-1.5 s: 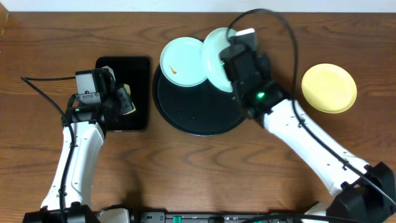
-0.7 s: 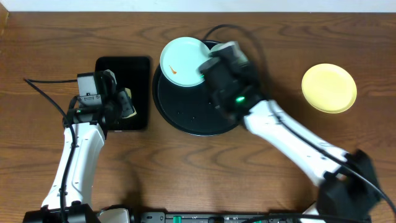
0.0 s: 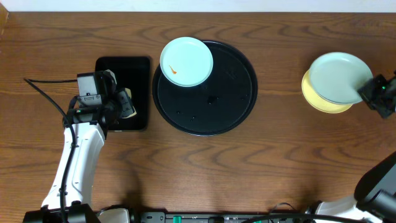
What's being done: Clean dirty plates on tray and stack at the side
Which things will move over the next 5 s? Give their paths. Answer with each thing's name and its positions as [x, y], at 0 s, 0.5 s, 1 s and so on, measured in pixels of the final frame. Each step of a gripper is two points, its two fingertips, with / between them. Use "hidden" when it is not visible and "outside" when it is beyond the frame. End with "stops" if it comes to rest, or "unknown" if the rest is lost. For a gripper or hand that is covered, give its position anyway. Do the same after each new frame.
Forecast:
plain mint green plate: [340, 78] [337, 81] [333, 84] [330, 87] stops
mint green plate: [186, 61] [186, 61] [186, 61] [186, 61] [186, 61] [186, 61] [187, 71] [207, 81] [212, 84] stops
robot's left gripper: [123, 101]/[125, 100] [123, 101]/[125, 100] [123, 100]/[125, 99] [124, 102]/[125, 102] [123, 103]/[125, 102] [123, 104]/[125, 104] [125, 107]/[127, 106] [123, 93]/[125, 93] [116, 94]/[132, 94] [109, 93]/[126, 92] [106, 106]/[121, 104]
robot's right gripper: [366, 96]/[366, 96] [355, 93]/[365, 109] [295, 77]/[312, 84] [207, 62]/[231, 52] [198, 38]/[219, 29] [201, 58]/[212, 53] [208, 60]/[208, 60] [236, 77]/[236, 77] [236, 77]/[239, 77] [229, 73]/[241, 70] [225, 70]/[238, 66]

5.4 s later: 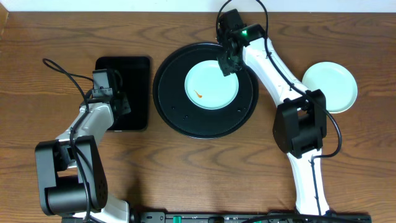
mint green plate: [212, 85] [212, 85] [211, 85] [211, 86] [212, 86] [214, 87] [216, 81] [217, 73] [220, 77] [219, 86] [218, 95]
yellow and green sponge: [116, 102] [119, 99] [120, 98] [120, 98] [118, 95] [117, 93] [118, 90] [119, 88] [123, 84] [152, 88] [181, 91]
robot's left gripper: [107, 105]/[119, 103] [109, 101]/[128, 99] [109, 99]/[128, 97] [108, 100]/[129, 98] [109, 101]/[126, 99] [117, 99]/[119, 98] [113, 95]/[115, 95] [119, 93]/[121, 93] [116, 90]/[118, 90] [133, 77]/[134, 77] [178, 88]/[179, 88]
robot's right gripper: [226, 69]/[238, 65] [226, 72]/[238, 69] [233, 76]/[233, 76] [234, 73]/[234, 73] [235, 75]/[235, 75] [238, 78]/[238, 78] [244, 61]/[244, 61] [243, 62]/[243, 62] [245, 71]/[245, 71] [244, 89]/[244, 89] [244, 99]/[244, 99]

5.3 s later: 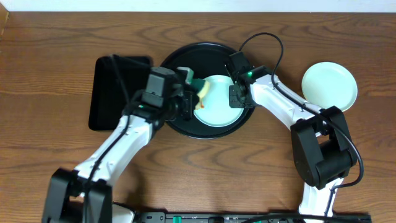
yellow and green sponge: [199, 94] [205, 100] [207, 102] [207, 101] [206, 99] [205, 98] [204, 97] [203, 95] [202, 94] [202, 92] [201, 89]
robot's left gripper: [197, 97]/[199, 97] [205, 108]/[207, 108] [204, 110]/[205, 110] [204, 109]/[206, 109] [204, 106]/[205, 107] [202, 104]/[204, 104] [202, 102]/[203, 103] [200, 100]/[202, 100] [199, 98]/[201, 98] [200, 96]/[201, 96] [197, 92]/[199, 92]

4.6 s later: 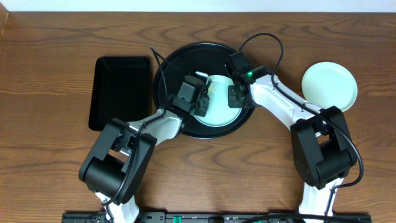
mint green plate: [217, 101] [216, 100] [214, 100] [214, 94] [204, 65] [155, 46] [123, 54] [160, 54] [231, 45] [310, 68] [329, 84]
yellow and green sponge: [202, 92] [201, 89] [184, 67] [145, 51] [103, 95] [92, 102] [85, 105] [97, 99] [115, 86] [122, 87] [121, 85]
robot's left gripper: [200, 94]/[201, 95] [198, 91]/[199, 91] [200, 66]/[201, 67] [131, 60]/[133, 60] [108, 101]/[109, 100] [95, 111]/[97, 110] [90, 114]/[92, 113] [95, 111]/[97, 110] [116, 92]/[118, 91] [123, 94]/[125, 93] [120, 90]/[123, 90]
robot's right gripper: [242, 102]/[242, 102] [241, 102]/[241, 102] [241, 102]/[241, 102] [240, 99]/[240, 99] [235, 48]/[235, 48] [178, 36]/[178, 36] [136, 50]/[136, 50] [155, 41]/[155, 41] [256, 29]/[256, 29] [355, 72]/[355, 72] [347, 83]/[365, 98]

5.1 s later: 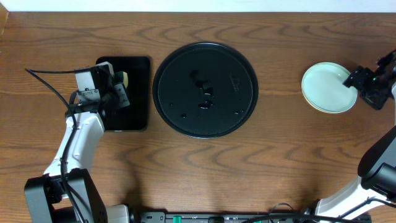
yellow and green sponge: [120, 85] [119, 100] stops
robot's left gripper: [119, 90]/[122, 90] [109, 91]/[131, 87] stops
robot's right gripper: [343, 81]/[363, 97] [296, 72]/[316, 81] [260, 77]/[285, 79] [259, 78]/[283, 79] [259, 78]/[283, 79] [259, 78]/[283, 79] [253, 68]/[281, 63] [306, 89]/[354, 72] [323, 124]/[382, 110] [293, 124]/[337, 114] [278, 129]/[313, 119]

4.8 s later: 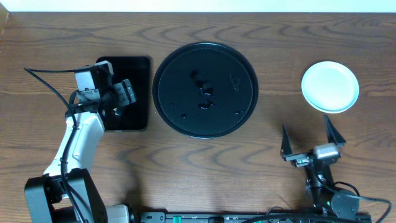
robot's left gripper: [108, 91]/[132, 87] [108, 91]/[132, 87] [108, 91]/[132, 87] [108, 91]/[132, 87] [108, 92]/[132, 88] [91, 88]/[120, 85] [98, 123]/[127, 120] [99, 117]/[130, 117] [103, 123]/[133, 122] [108, 127]/[136, 125] [109, 126]/[138, 126]
robot's right gripper: [283, 125]/[320, 116] [277, 132]/[311, 123] [289, 128]/[325, 124] stops

